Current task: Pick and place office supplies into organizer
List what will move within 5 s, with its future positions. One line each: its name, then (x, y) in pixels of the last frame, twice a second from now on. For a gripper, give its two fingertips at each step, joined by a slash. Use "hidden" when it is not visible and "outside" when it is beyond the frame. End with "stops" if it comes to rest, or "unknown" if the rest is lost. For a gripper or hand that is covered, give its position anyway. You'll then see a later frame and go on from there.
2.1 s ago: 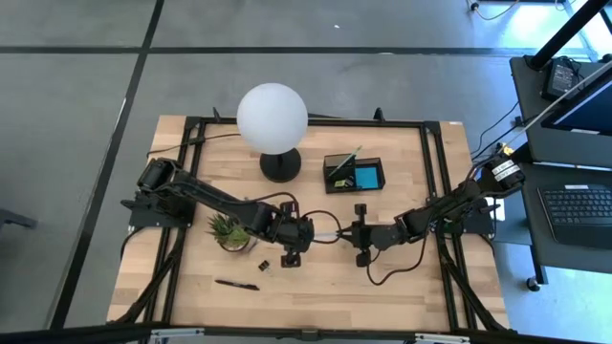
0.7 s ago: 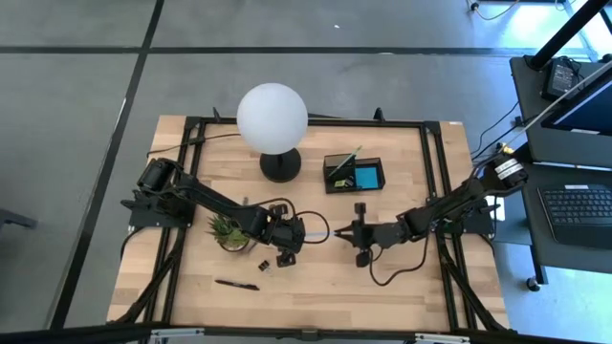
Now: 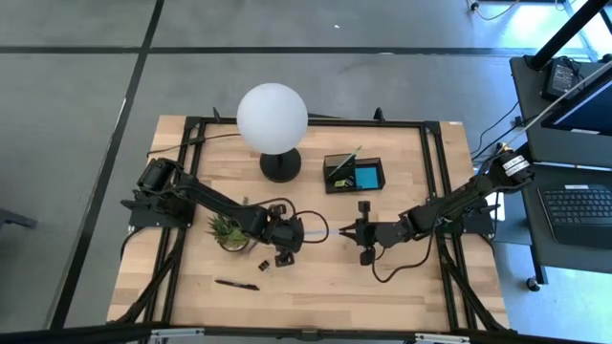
light blue pen: (320, 231) (322, 228) (337, 200) (348, 177) (348, 170) (349, 164) (347, 162) stops
robot's left gripper: (293, 235)/(294, 240) (280, 238)/(281, 243) (281, 236)/(282, 241) (284, 239)/(286, 244) (291, 239)/(292, 244) (295, 238)/(295, 243) (295, 236)/(296, 242) (295, 236)/(296, 242) (296, 237)/(297, 242) (296, 237)/(297, 242) (293, 243)/(294, 249)
robot's right gripper: (339, 233)/(339, 230) (340, 230)/(340, 228) (350, 209)/(350, 207) (375, 176)/(375, 174) (380, 157)/(380, 155) (376, 152)/(375, 150) (367, 151)/(365, 149) (360, 156)/(359, 154) (357, 157)/(356, 155) (364, 149)/(361, 142) (360, 170)/(357, 161)

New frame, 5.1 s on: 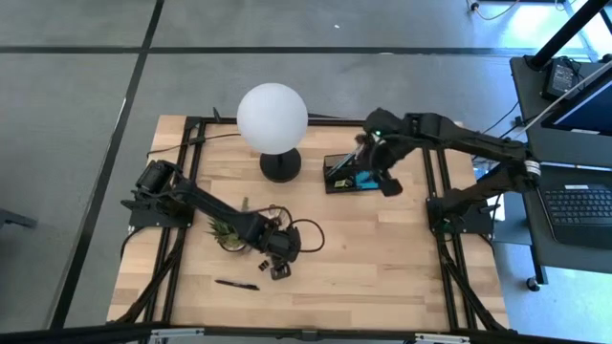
robot's left gripper: (288, 250)/(289, 256) (260, 247)/(263, 252) (259, 247)/(261, 252) (262, 242)/(265, 247) (263, 243)/(265, 248) (265, 236)/(268, 240) (267, 228)/(270, 232) (264, 228)/(268, 234) (265, 223)/(271, 230) (267, 221)/(273, 228) (273, 220)/(275, 227)
robot's right gripper: (358, 183)/(354, 175) (338, 209)/(333, 201) (307, 202)/(305, 193) (292, 197)/(291, 189) (299, 205)/(299, 198) (299, 206)/(299, 198) (299, 206)/(299, 198) (300, 207)/(300, 199) (302, 207)/(302, 200) (314, 203)/(314, 195) (333, 215)/(333, 208)

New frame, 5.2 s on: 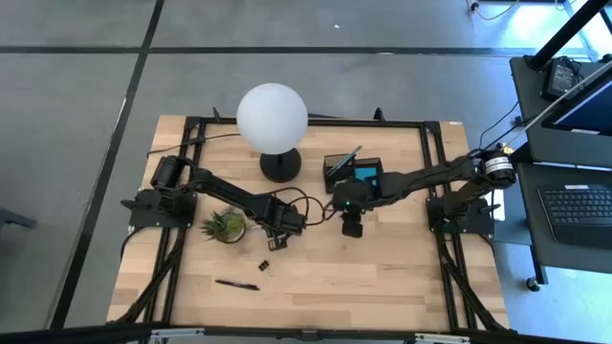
yellow-handled scissors: hidden (297, 221) (305, 221) (310, 221) stops
robot's left gripper: (277, 218)/(279, 225) (287, 219)/(288, 225) (298, 222)/(298, 229) (301, 223)/(302, 229) (302, 224)/(303, 230) (302, 224)/(303, 231) (302, 225)/(304, 231) (302, 225)/(303, 231) (304, 226)/(305, 233) (306, 228)/(307, 234) (306, 231)/(307, 237)
robot's right gripper: (340, 217)/(341, 210) (332, 230)/(332, 222) (330, 235)/(329, 227) (334, 234)/(331, 226) (335, 232)/(331, 225) stops

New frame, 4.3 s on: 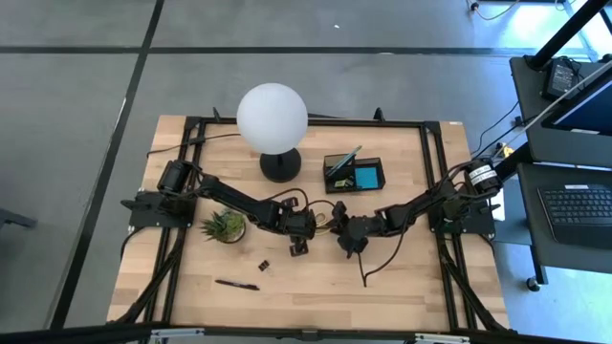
yellow-handled scissors: (314, 223) (314, 223) (314, 224) (313, 225) (313, 225) (312, 223) (311, 219) (308, 220) (313, 202) (322, 177) (352, 160)
robot's left gripper: (306, 227)/(307, 234) (306, 230)/(307, 236) (306, 232)/(308, 238) (308, 235)/(309, 241) (307, 236)/(309, 242) (309, 229)/(310, 237) (310, 230)/(311, 238) (306, 215)/(308, 224) (292, 218)/(295, 226) (290, 230)/(293, 237) (290, 231)/(292, 238)
robot's right gripper: (333, 230)/(329, 225) (331, 229)/(328, 224) (330, 229)/(327, 223) (330, 229)/(327, 224) (329, 228)/(327, 226) (326, 227)/(325, 225) (326, 220)/(325, 218) (326, 222)/(325, 220) (328, 208)/(328, 207) (340, 183)/(339, 182) (372, 163)/(371, 162)

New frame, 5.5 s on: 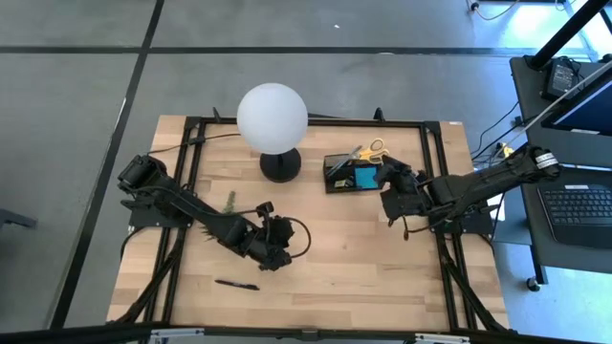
yellow-handled scissors: (367, 155) (362, 156) (357, 157) (352, 158) stops
robot's left gripper: (292, 224)/(294, 231) (292, 222)/(295, 229) (292, 222)/(295, 229) (292, 222)/(295, 229) (292, 222)/(295, 229) (292, 222)/(295, 229) (292, 223)/(295, 230) (291, 235)/(292, 242) (293, 251)/(292, 258) (295, 259)/(295, 266) (296, 257)/(296, 267)
robot's right gripper: (385, 157)/(383, 157) (385, 154)/(382, 154) (373, 155)/(370, 155) (369, 154)/(367, 154) (368, 156)/(365, 155) (370, 154)/(364, 153) (360, 158)/(359, 153) (340, 218)/(338, 209) (331, 219)/(329, 211) stops

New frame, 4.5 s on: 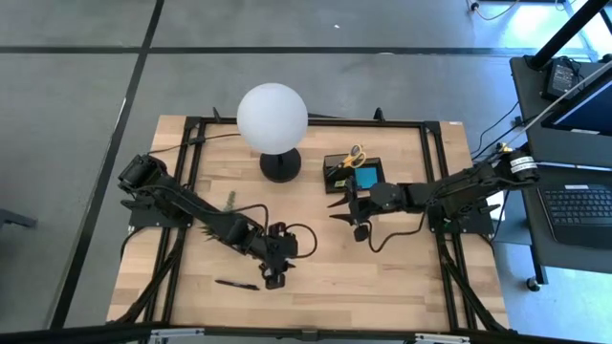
robot's left gripper: (295, 259)/(295, 266) (296, 257)/(296, 267) (295, 257)/(296, 269) (293, 259)/(295, 270) (280, 260)/(284, 271) (265, 263)/(271, 272) (256, 265)/(263, 274) (262, 268)/(268, 278) (264, 268)/(271, 277) (266, 265)/(272, 275) (267, 263)/(273, 273)

